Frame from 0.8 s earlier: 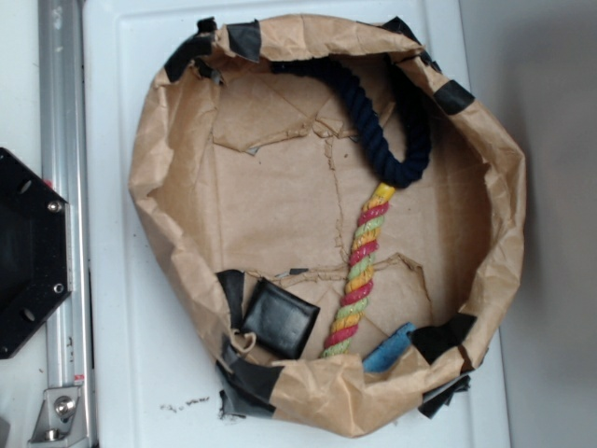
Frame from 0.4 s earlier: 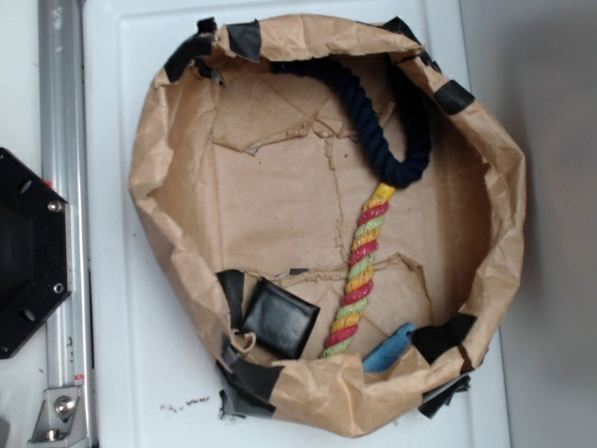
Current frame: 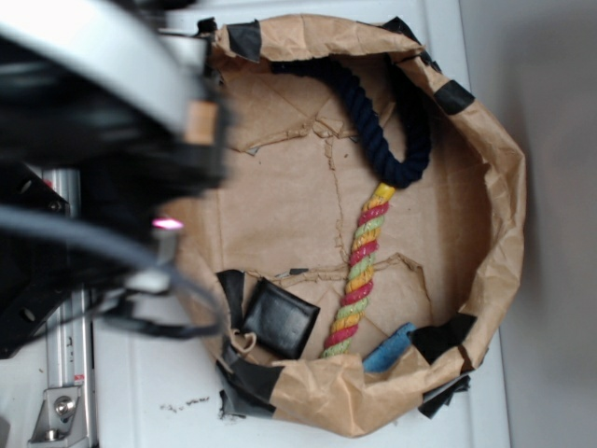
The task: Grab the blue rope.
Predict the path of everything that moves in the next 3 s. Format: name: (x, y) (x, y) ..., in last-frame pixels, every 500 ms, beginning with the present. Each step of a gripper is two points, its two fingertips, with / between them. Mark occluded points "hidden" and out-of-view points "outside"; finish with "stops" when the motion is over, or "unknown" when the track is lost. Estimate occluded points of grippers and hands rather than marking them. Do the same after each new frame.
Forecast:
dark blue rope: (376, 121) (376, 121) (376, 121) (377, 122) (381, 126) (385, 129) (387, 132)
black robot gripper: (154, 261)/(182, 177) (251, 202)/(292, 147) (286, 184)/(327, 134) (317, 170)/(357, 125) (329, 172)/(367, 130) (341, 174)/(378, 135) (348, 175)/(384, 138)

